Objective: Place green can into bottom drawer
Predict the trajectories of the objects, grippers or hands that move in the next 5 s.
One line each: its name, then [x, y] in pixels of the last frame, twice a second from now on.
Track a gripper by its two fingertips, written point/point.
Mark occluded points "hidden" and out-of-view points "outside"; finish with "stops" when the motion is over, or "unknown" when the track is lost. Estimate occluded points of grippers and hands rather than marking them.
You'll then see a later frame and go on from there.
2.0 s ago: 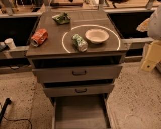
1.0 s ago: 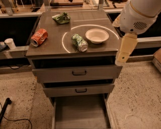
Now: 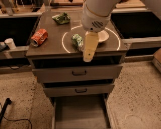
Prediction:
robot gripper: [87, 61]/[86, 51] [81, 55]/[81, 46] [74, 50]/[75, 41] [69, 47]/[71, 39] [67, 46]/[69, 38] [68, 47]/[70, 39] [70, 48]/[72, 40] [71, 50]/[73, 41] [72, 51]/[75, 43] [73, 50]/[76, 43] [74, 50]/[76, 43]

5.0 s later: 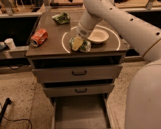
green can: [80, 45] [76, 47] [69, 55] [69, 72] [71, 82] [73, 88] [75, 94] [81, 96] [83, 97] [84, 100] [85, 104]
robot gripper: [74, 50]/[76, 43] [71, 54]/[72, 44] [65, 62]/[62, 49] [66, 80]/[61, 67] [69, 90]/[62, 77] [71, 95]/[65, 83] [73, 101]/[67, 88] [79, 103]/[74, 90] [80, 104]/[76, 91] [81, 107]/[78, 94] [83, 111]/[80, 99]

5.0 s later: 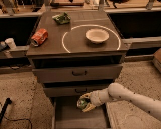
green can: [85, 104] [84, 106] [83, 109] [82, 110] [82, 112] [82, 112] [81, 112] [82, 113] [83, 113] [83, 113] [84, 113]
robot gripper: [83, 111]/[80, 99] [82, 113]/[79, 101] [81, 115]/[78, 103] [80, 117]/[77, 105] [80, 118]/[77, 107] [79, 118]/[77, 108] [79, 119]/[77, 108] [80, 118]/[77, 108] [80, 118]/[78, 108] stops

